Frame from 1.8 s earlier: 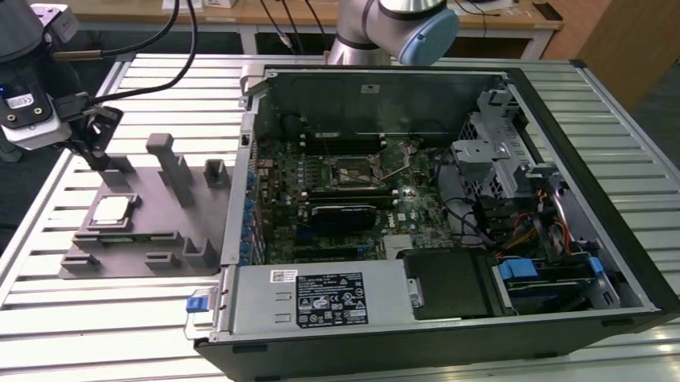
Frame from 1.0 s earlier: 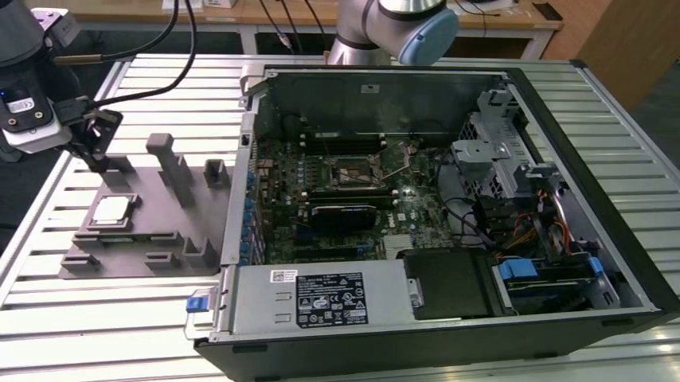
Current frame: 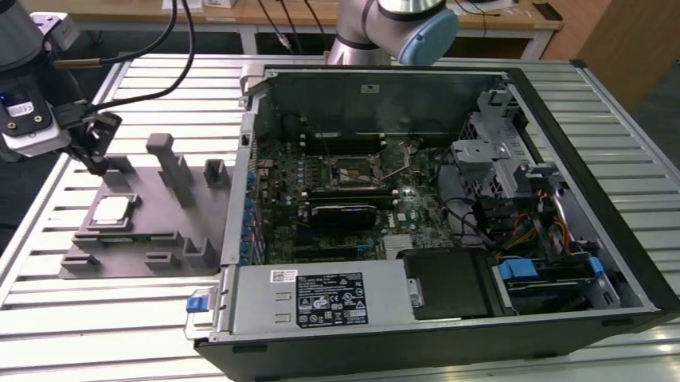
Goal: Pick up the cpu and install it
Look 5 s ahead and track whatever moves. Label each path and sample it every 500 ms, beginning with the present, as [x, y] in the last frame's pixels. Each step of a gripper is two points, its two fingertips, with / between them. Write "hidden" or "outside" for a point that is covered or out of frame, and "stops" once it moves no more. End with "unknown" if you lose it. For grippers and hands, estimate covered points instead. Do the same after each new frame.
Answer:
gripper: [106, 174]/[106, 174] [106, 175]/[106, 175] [106, 176]/[105, 176] [106, 177]/[105, 177] [106, 179]/[106, 179] [106, 181]/[106, 181] [105, 183]/[105, 183] [104, 185]/[104, 185] [103, 187]/[103, 187] stops

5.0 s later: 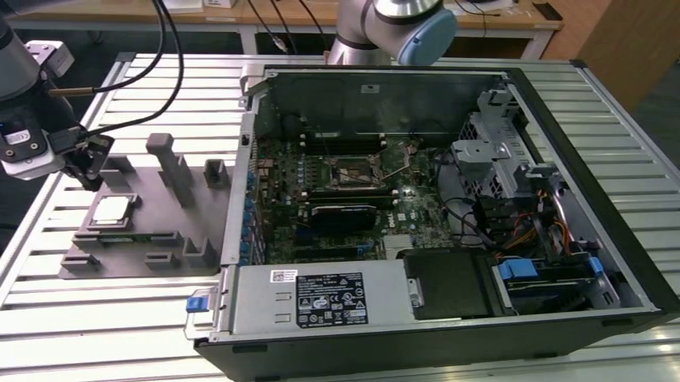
gripper: [101, 189]/[100, 189] [100, 190]/[99, 190] [99, 191]/[98, 191] [99, 193]/[99, 193] [101, 196]/[100, 196] [102, 200]/[102, 200] [107, 203]/[106, 203] [113, 207]/[112, 207] [116, 211]/[115, 211] stops

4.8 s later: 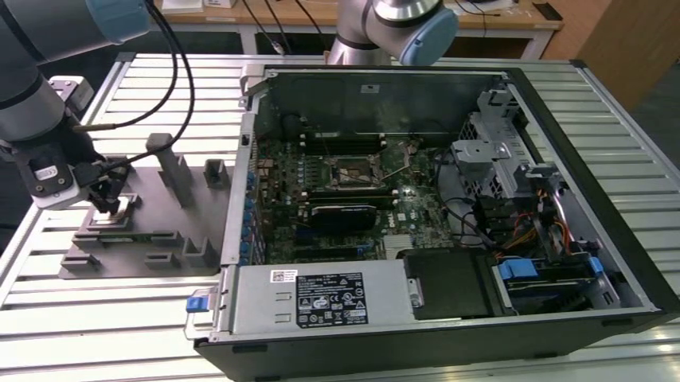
gripper: [117, 211]/[114, 211] [124, 211]/[107, 211] [129, 210]/[101, 210] stops

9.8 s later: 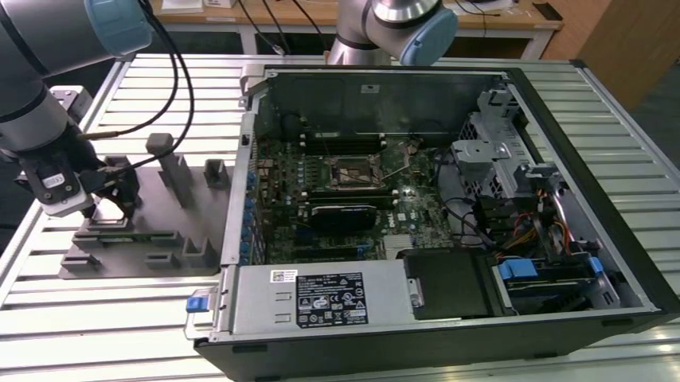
silver CPU chip: [112, 209] [112, 209] [112, 209] [112, 209] [110, 208] [109, 207] [108, 206] [104, 203] [100, 200] [96, 195] [92, 191]
gripper: [133, 214]/[97, 215] [134, 215]/[98, 215] [134, 215]/[98, 215] [134, 215]/[98, 215] [131, 215]/[102, 216] [131, 215]/[102, 216] [130, 214]/[101, 214] [127, 210]/[97, 210] [124, 206]/[94, 207] [121, 202]/[91, 203] [118, 198]/[87, 199]

